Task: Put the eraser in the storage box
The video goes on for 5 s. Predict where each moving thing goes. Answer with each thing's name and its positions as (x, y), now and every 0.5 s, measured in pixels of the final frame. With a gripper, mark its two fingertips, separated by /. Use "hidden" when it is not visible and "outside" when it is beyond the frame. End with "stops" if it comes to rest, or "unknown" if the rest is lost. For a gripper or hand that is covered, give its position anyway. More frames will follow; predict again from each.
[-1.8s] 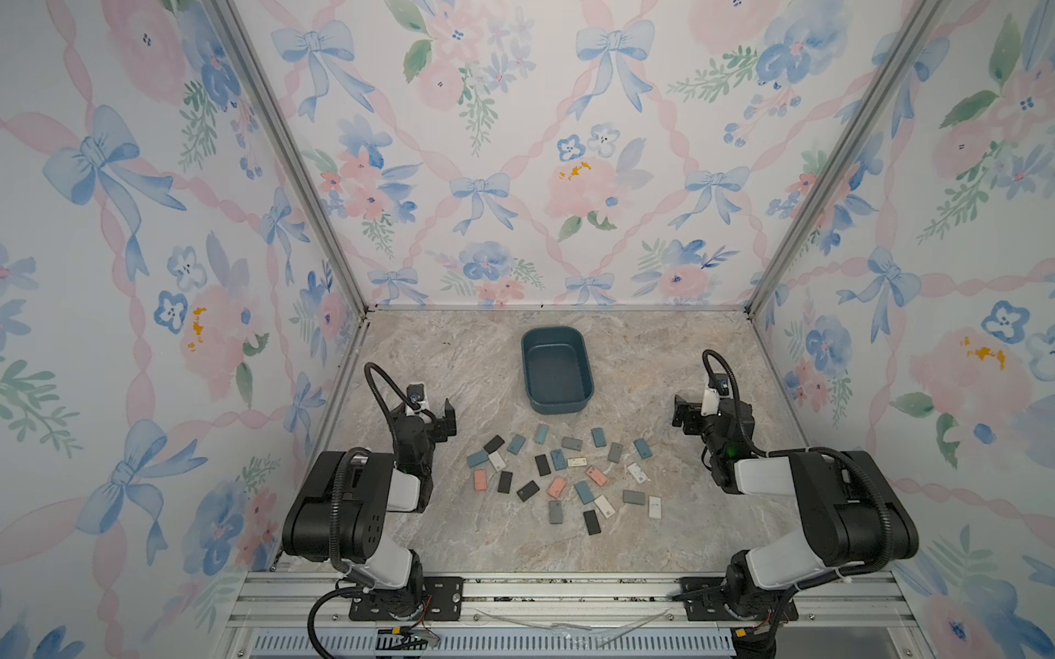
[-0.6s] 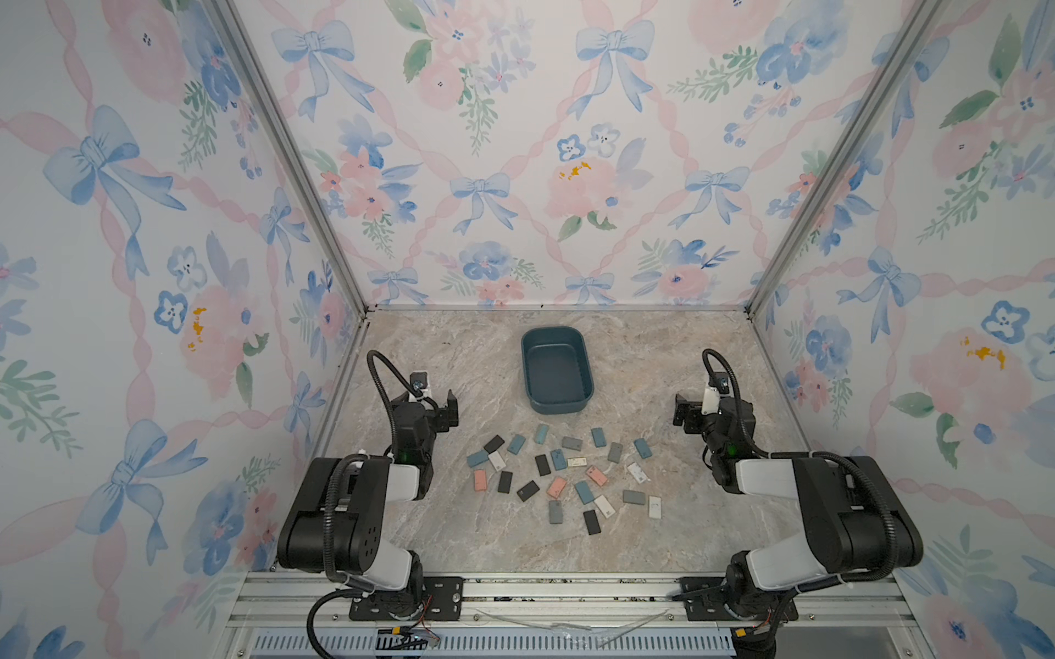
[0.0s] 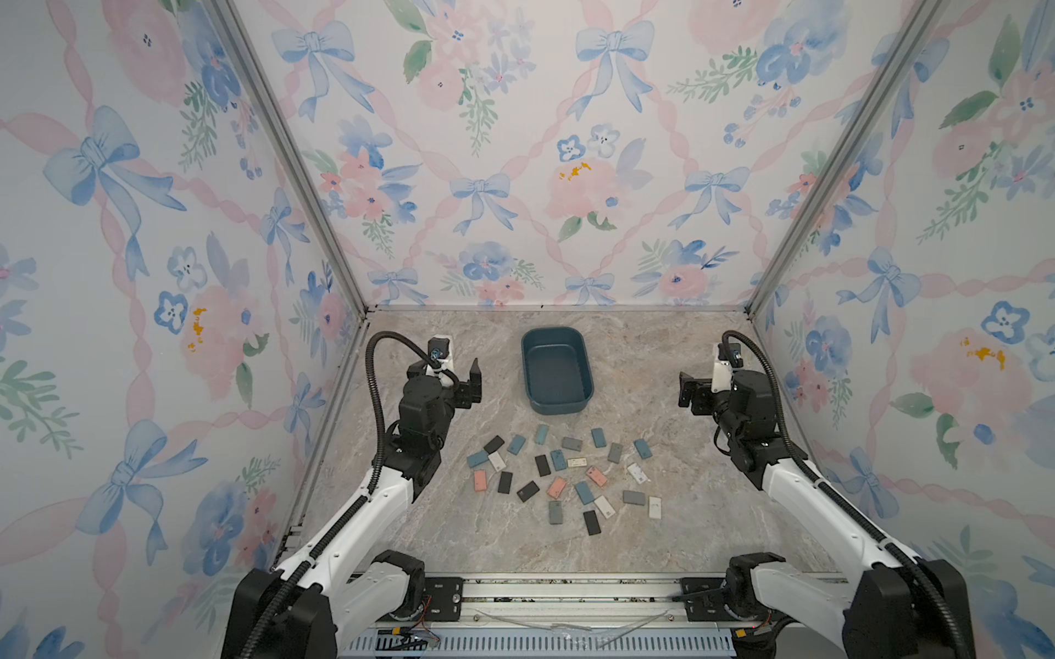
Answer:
robot's left gripper: (435, 357)/(476, 361) (458, 367)/(493, 371) (461, 384)/(493, 387) (459, 384)/(491, 387) stops
robot's right gripper: (681, 375)/(723, 374) (653, 423)/(684, 421) (643, 451)/(667, 450) (636, 451)/(660, 450) (634, 451)/(654, 449) (638, 451)/(647, 450) (639, 449)/(648, 448) (627, 405)/(637, 405) (578, 372)/(587, 371) (560, 379)/(569, 378) (560, 382)/(570, 381)

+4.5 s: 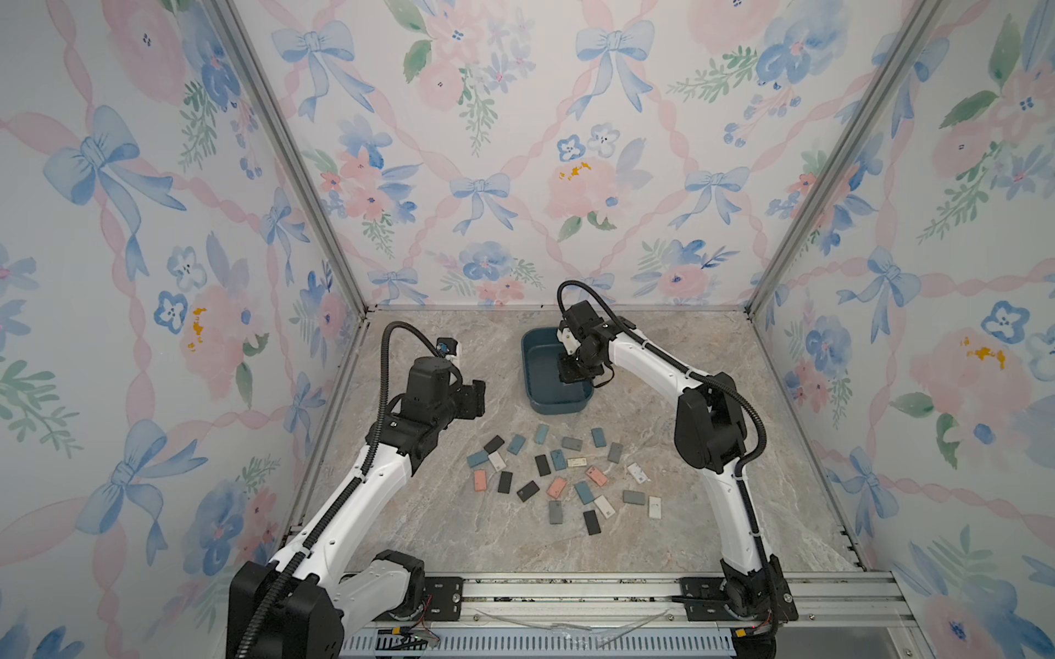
robot's left gripper: (452, 384)/(484, 386) (453, 384)/(484, 386) (453, 384)/(484, 386) (453, 384)/(484, 386) (466, 413)/(494, 421) (464, 439)/(488, 450) (468, 445)/(487, 457) (468, 450)/(488, 463) (469, 453)/(487, 465) stops
robot's right gripper: (560, 379)/(569, 378) (560, 382)/(570, 381) (563, 385)/(574, 383) (560, 374)/(573, 372) (568, 353)/(584, 351) (585, 360)/(602, 358) stops

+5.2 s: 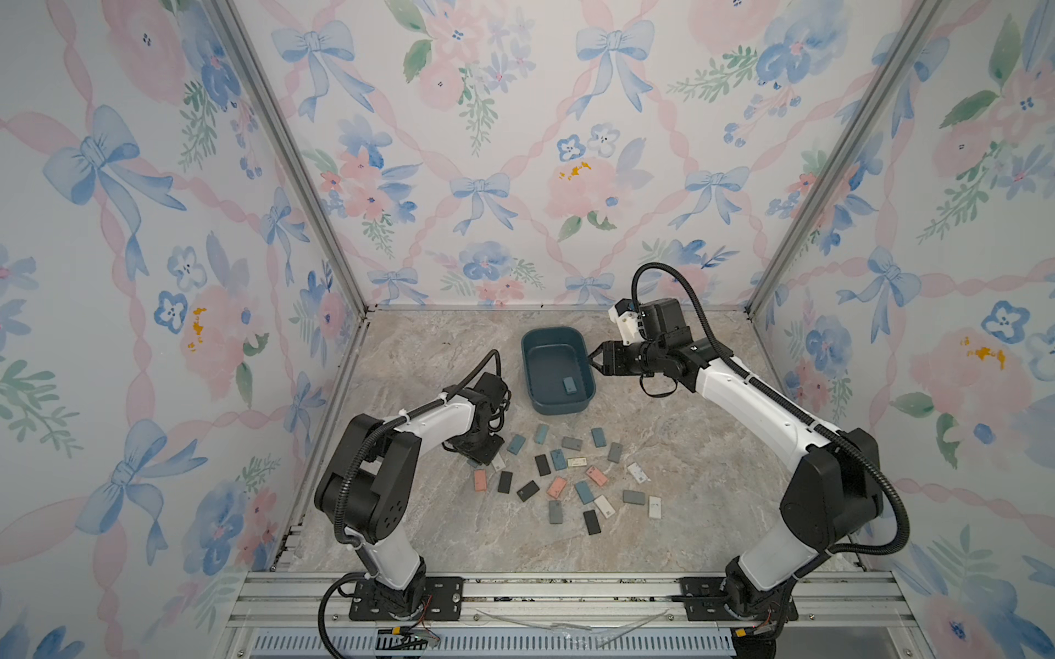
robot's left gripper: (475, 455)/(482, 459) (473, 445)/(480, 448) (493, 385)/(502, 388) (543, 356)/(552, 358) (552, 368)/(561, 369) (550, 376)/(560, 377) (550, 371)/(566, 372) (556, 329)/(573, 330) (534, 356)/(552, 359) (517, 374)/(535, 375) (514, 376)/(532, 377)
robot's right gripper: (589, 359)/(605, 359) (588, 359)/(605, 359) (591, 361)/(607, 361) (608, 360)/(624, 362) (619, 367)/(635, 369) (619, 366)/(635, 369) (619, 366)/(636, 369) (613, 412)/(634, 413) (606, 447)/(629, 448) stops

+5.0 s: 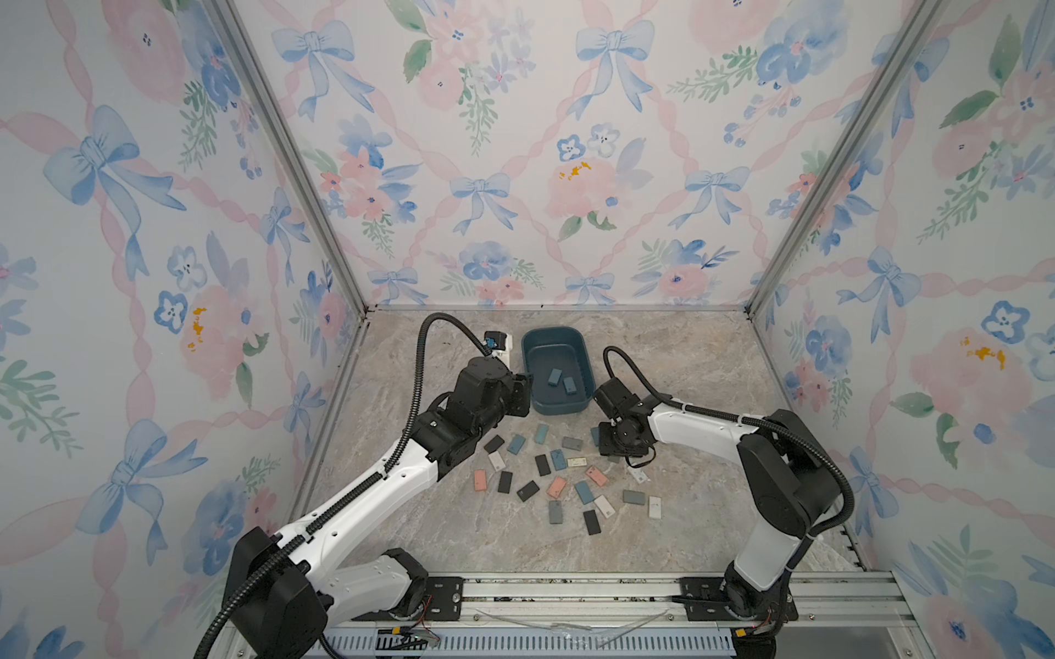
robot's left gripper: (514, 376)/(532, 377) (513, 378)/(530, 379) (510, 380)/(527, 381) (504, 386)/(522, 387) (495, 397)/(512, 398) (488, 406)/(505, 405) (486, 410)/(503, 409) (483, 417)/(501, 415) (481, 444)/(500, 440) (475, 470)/(495, 465) (469, 483)/(488, 477)
robot's right gripper: (603, 449)/(621, 450) (609, 451)/(618, 451) (610, 451)/(618, 452) (605, 414)/(613, 414) (563, 365)/(570, 364) (542, 371)/(548, 371) (539, 378)/(549, 377) (536, 374)/(550, 373) (549, 351)/(565, 349) (568, 358)/(583, 357) (570, 354)/(585, 353)

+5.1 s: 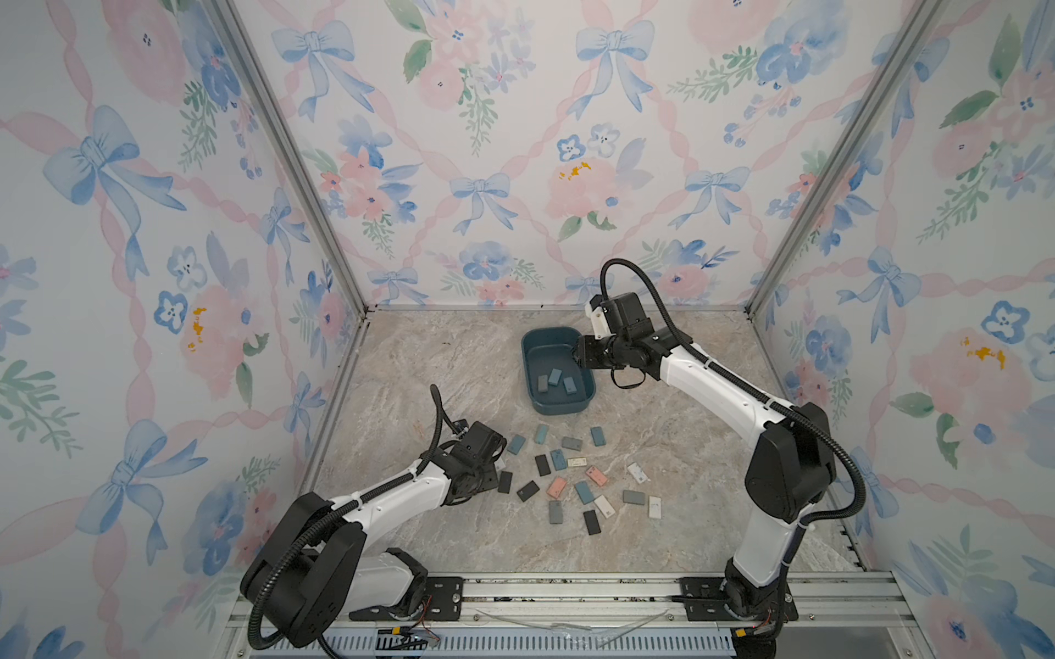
robot's left gripper: (469, 481)/(489, 476) (478, 476)/(492, 471) (478, 477)/(493, 473) (476, 484)/(491, 481) (478, 483)/(487, 482) (478, 484)/(486, 483) (500, 425)/(509, 424) (538, 370)/(547, 370) (556, 357)/(563, 356) (552, 355)/(559, 355) (543, 356)/(553, 354)
robot's right gripper: (570, 354)/(585, 354) (570, 353)/(585, 353) (570, 353)/(585, 353) (570, 356)/(585, 355) (571, 357)/(586, 357) (573, 359)/(588, 359) (586, 359)/(601, 360) (597, 369)/(612, 371) (613, 372)/(628, 375) stops

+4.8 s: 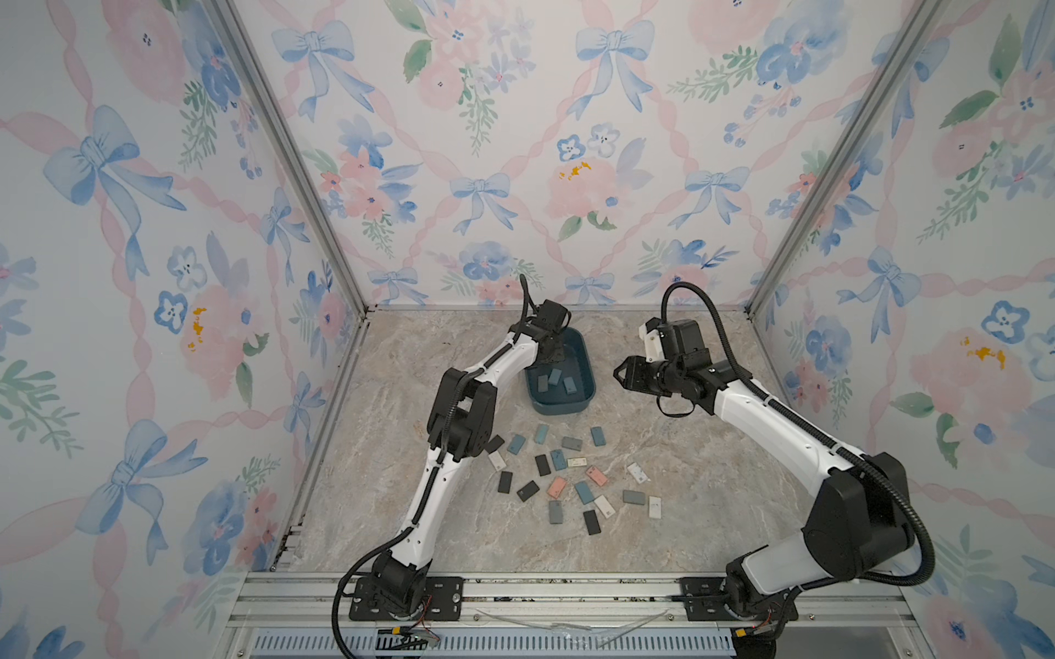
robot's left gripper: (546, 356)/(552, 355) (540, 356)/(557, 354) (549, 348)/(567, 346) (550, 316)/(569, 314) (528, 349)/(548, 348) (506, 371)/(527, 370) (503, 373)/(523, 372) (498, 378)/(518, 377) (493, 383)/(513, 381) (483, 400)/(502, 396) (474, 415)/(493, 411)
robot's right gripper: (615, 373)/(630, 376) (615, 373)/(629, 376) (610, 377)/(625, 380) (599, 401)/(618, 402) (590, 427)/(612, 426) (588, 440)/(608, 437) (592, 441)/(608, 438) (598, 440)/(606, 438) (598, 440)/(606, 438) (588, 387)/(597, 385) (564, 361)/(571, 360)

